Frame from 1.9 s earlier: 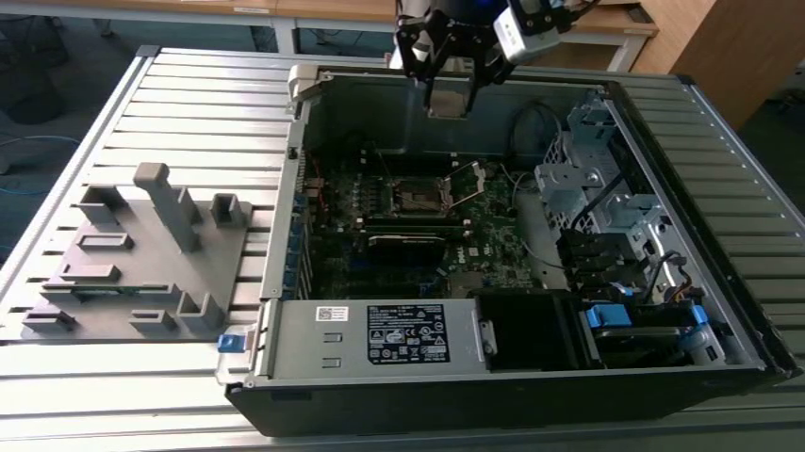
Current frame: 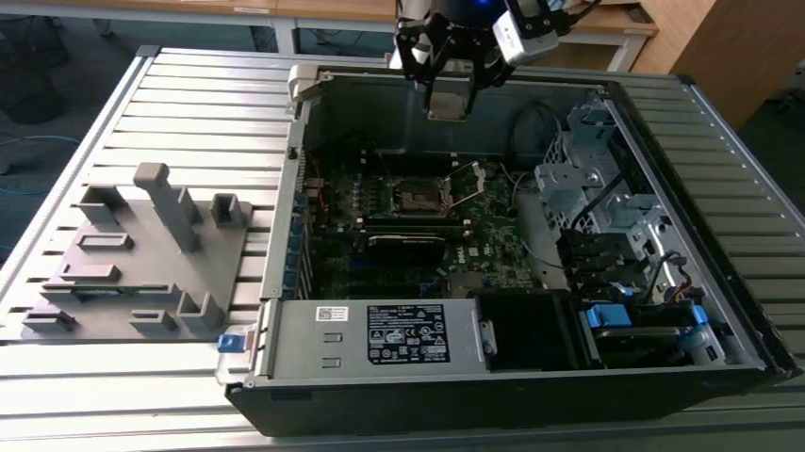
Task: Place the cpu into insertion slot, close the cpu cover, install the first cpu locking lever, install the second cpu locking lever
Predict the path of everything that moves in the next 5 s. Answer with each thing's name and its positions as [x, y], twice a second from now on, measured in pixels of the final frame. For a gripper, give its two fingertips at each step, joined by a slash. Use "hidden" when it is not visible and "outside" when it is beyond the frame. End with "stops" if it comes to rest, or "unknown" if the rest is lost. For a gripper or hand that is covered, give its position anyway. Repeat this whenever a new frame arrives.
square silver cpu: [447, 107] [446, 108] [446, 109] [445, 110] [445, 113] [442, 117] [440, 122] [436, 128] [435, 132] stops
gripper: [464, 109]/[428, 107] [464, 110]/[428, 109] [464, 111]/[428, 110] [464, 112]/[428, 111] [463, 115]/[427, 114] [461, 120]/[426, 118] [456, 124]/[421, 123] [453, 130]/[419, 129] [451, 136]/[417, 135] stops

